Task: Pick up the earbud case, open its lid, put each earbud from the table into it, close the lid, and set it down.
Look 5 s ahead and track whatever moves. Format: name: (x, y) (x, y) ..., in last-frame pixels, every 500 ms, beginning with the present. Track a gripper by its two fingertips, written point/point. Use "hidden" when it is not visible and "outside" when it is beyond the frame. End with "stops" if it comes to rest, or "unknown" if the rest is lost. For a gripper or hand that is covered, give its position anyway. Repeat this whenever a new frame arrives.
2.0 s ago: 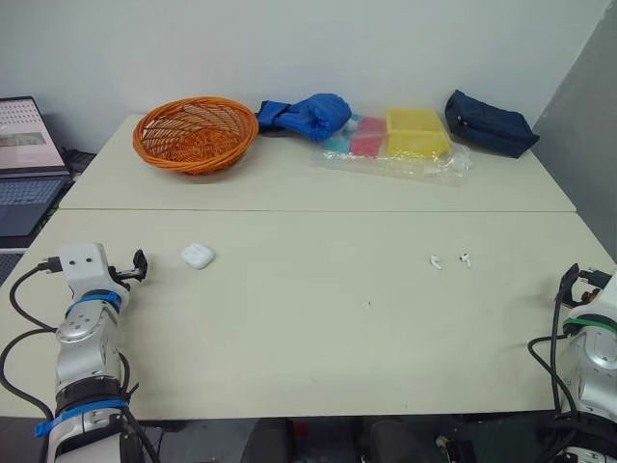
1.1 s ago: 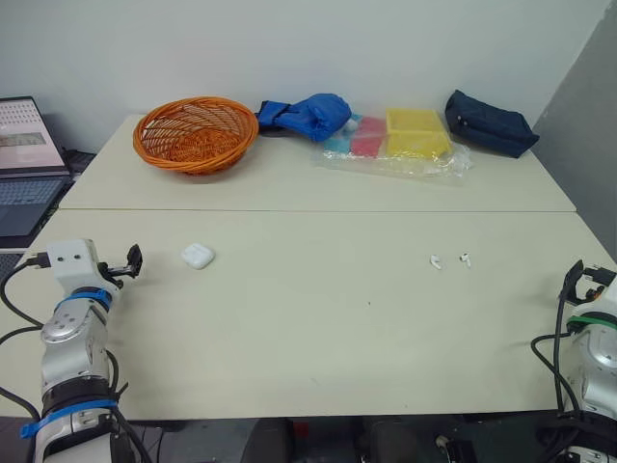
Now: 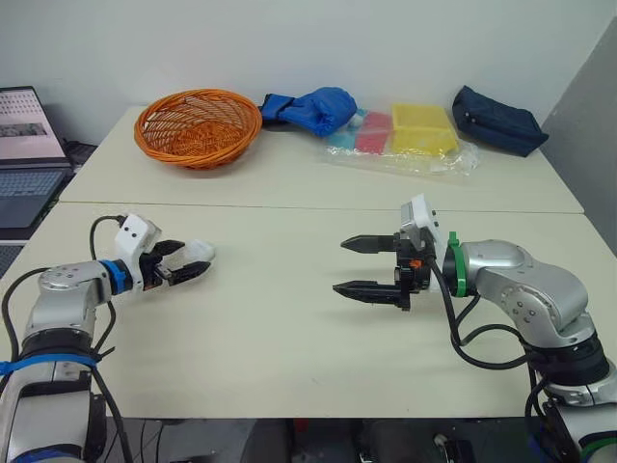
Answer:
white earbud case: (199, 252) (202, 251) (221, 243) (253, 234) (294, 224) (335, 214) (337, 214) (338, 214) (343, 212) (356, 214) (342, 227)
left gripper: (211, 263)/(185, 244) (223, 258)/(197, 239) (238, 251)/(215, 232) (267, 236)/(250, 231) (306, 216)/(296, 233) (345, 197)/(341, 234) (348, 194)/(342, 234) (349, 194)/(344, 235) (344, 188)/(342, 239) (320, 185)/(315, 236) (331, 195)/(322, 234)
right gripper: (333, 287)/(340, 245) (331, 287)/(337, 241) (338, 278)/(346, 234) (335, 264)/(345, 227) (325, 247)/(337, 219) (315, 230)/(330, 211) (317, 237)/(332, 217) (321, 228)/(331, 219) (327, 225)/(337, 216) (342, 225)/(352, 215) (331, 237)/(341, 225)

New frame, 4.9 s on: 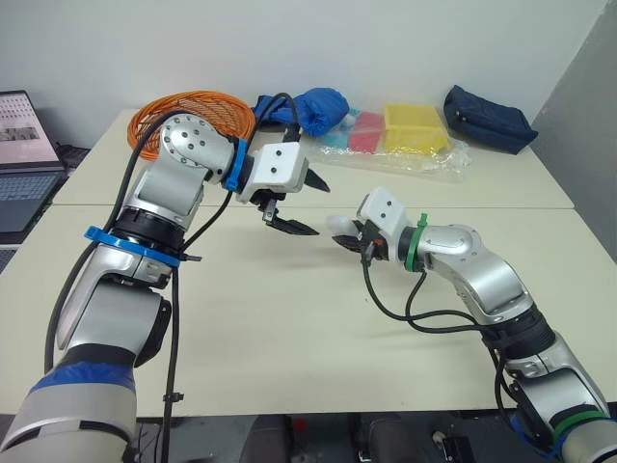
white earbud case: (342, 227) (340, 227) (337, 227) (337, 227) (336, 227) (336, 226) (339, 223) (341, 221) (347, 222) (352, 223) (356, 223)
left gripper: (330, 191)/(320, 233) (336, 212)/(330, 236) (334, 216)/(327, 239) (334, 217)/(328, 237) (334, 218)/(329, 235) (335, 219)/(333, 233) (338, 220)/(340, 231) (340, 221)/(347, 230) (345, 222)/(353, 231) (349, 222)/(358, 233) (351, 222)/(362, 233)
right gripper: (332, 237)/(341, 225) (331, 237)/(340, 225) (328, 238)/(337, 226) (327, 238)/(337, 226) (326, 238)/(336, 226) (333, 234)/(345, 217) (351, 227)/(368, 194) (365, 221)/(386, 176) (363, 222)/(382, 177) (361, 222)/(378, 179) (359, 222)/(376, 179)

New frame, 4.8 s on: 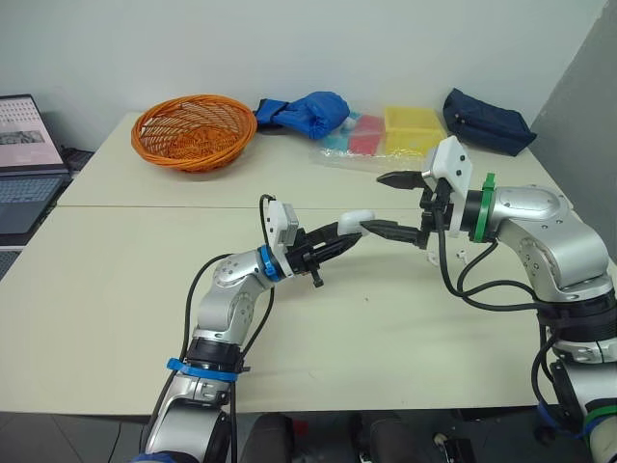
white earbud case: (356, 224) (355, 221) (357, 219) (334, 216) (310, 213) (308, 211) (312, 209) (318, 216) (322, 222) (325, 218) (327, 219)
white earbud: (433, 258) (433, 258) (433, 258) hidden hidden hidden hidden (492, 291) (541, 310) (543, 316) (549, 318)
left gripper: (352, 223)/(362, 233) (351, 220)/(362, 232) (353, 221)/(364, 233) (330, 219)/(342, 230) (307, 216)/(319, 225) (304, 215)/(318, 224) (307, 213)/(320, 222) (314, 220)/(326, 229) (318, 226)/(331, 236) (320, 223)/(335, 232) (322, 224)/(337, 233)
right gripper: (360, 223)/(376, 179) (358, 221)/(375, 179) (360, 214)/(378, 174) (392, 230)/(417, 202) (418, 251)/(446, 236) (417, 256)/(438, 249) (432, 269)/(441, 263) (486, 297)/(487, 288) (536, 318)/(533, 307) (537, 324)/(532, 306) (540, 329)/(535, 299)

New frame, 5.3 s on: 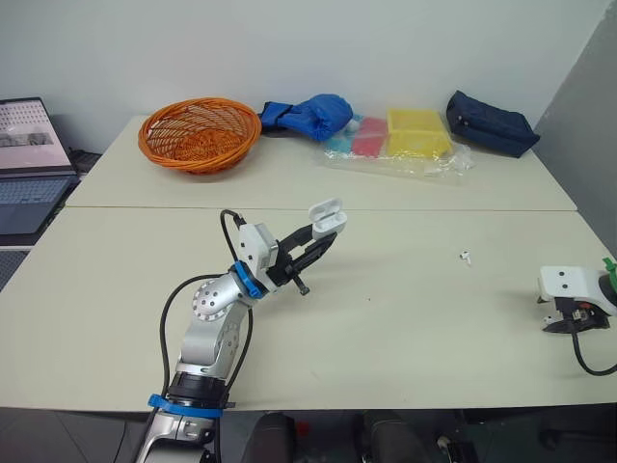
white earbud case: (328, 219) (329, 221) (331, 223) (342, 220) (343, 203) (342, 200) (342, 199) (341, 198) (339, 198) (333, 199) (331, 199)
white earbud: (550, 319) (549, 315) (542, 314) (390, 193) (347, 183) (340, 193) (339, 196) (339, 199) (336, 201) (330, 201) (328, 202)
left gripper: (323, 224)/(337, 233) (324, 226)/(337, 235) (326, 227)/(339, 236) (337, 225)/(351, 234) (340, 208)/(354, 217) (338, 204)/(352, 215) (338, 204)/(352, 213) (338, 203)/(353, 212) (335, 203)/(350, 211) (328, 203)/(344, 212) (326, 204)/(341, 212)
right gripper: (543, 330)/(537, 301) (548, 323)/(546, 312) (539, 321)/(539, 311) (384, 200)/(391, 189) (338, 187)/(349, 181) (333, 198)/(345, 190) (339, 197)/(353, 187) (345, 197)/(361, 185) (371, 210)/(389, 197) (427, 243)/(449, 231) (455, 255)/(476, 248)

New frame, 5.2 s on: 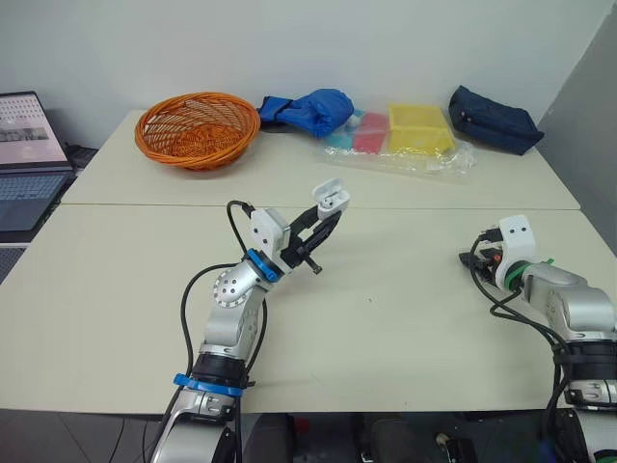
white earbud case: (331, 199) (335, 197) (336, 200) (335, 203) (335, 203) (336, 204) (337, 204) (341, 201) (345, 198) stops
white earbud: (328, 202) (332, 200) (334, 203) (331, 206) (331, 207) (332, 208) (333, 209) (338, 205) (342, 201) stops
white earbud: hidden hidden (497, 295) (550, 317) (550, 317) (550, 316) (537, 305) (468, 255) (400, 205) (358, 180) (357, 192)
left gripper: (326, 204)/(341, 212) (330, 202)/(344, 210) (332, 205)/(346, 213) (330, 207)/(344, 216) (330, 208)/(345, 217) (331, 209)/(346, 217) (332, 209)/(348, 217) (337, 206)/(352, 214) (341, 203)/(356, 211) stops
right gripper: (459, 255)/(479, 251) (458, 256)/(469, 253) (492, 301)/(496, 290) (549, 324)/(546, 313) (548, 323)/(545, 312) (547, 323)/(545, 312) (532, 312)/(532, 301) (462, 260)/(466, 250) (393, 208)/(400, 199) (351, 180)/(361, 172) (351, 190)/(364, 179)

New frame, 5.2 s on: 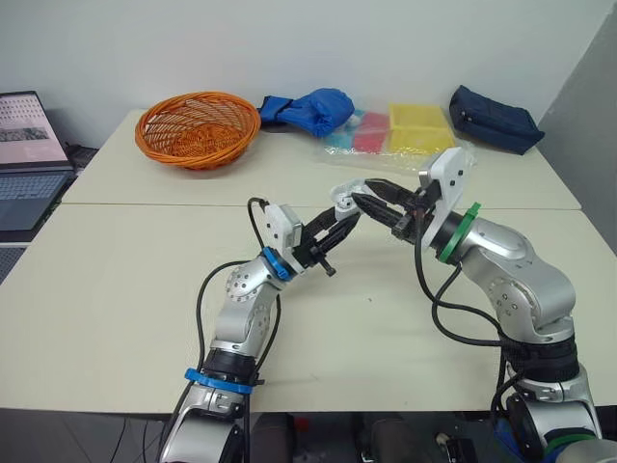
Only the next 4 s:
white earbud case: (349, 200) (350, 199) (359, 206) (365, 216) (362, 218) (346, 223) (334, 260) stops
white earbud: (345, 202) (346, 202) (355, 207) (360, 218) hidden hidden hidden hidden hidden
white earbud: (357, 197) (359, 197) (368, 204) (373, 213) hidden hidden hidden hidden hidden
left gripper: (345, 205)/(361, 213) (345, 205)/(361, 213) (354, 212)/(369, 221) (358, 219)/(371, 230) (356, 218)/(368, 228) (344, 223)/(352, 231) (334, 259)/(340, 264) (337, 264)/(345, 258) (229, 225)/(253, 254)
right gripper: (351, 194)/(364, 181) (366, 169)/(385, 153) (374, 170)/(380, 166) (348, 189)/(352, 184) (351, 198)/(355, 193) (397, 208)/(409, 183) (387, 286)/(395, 237) (381, 279)/(392, 231) (401, 270)/(415, 228)

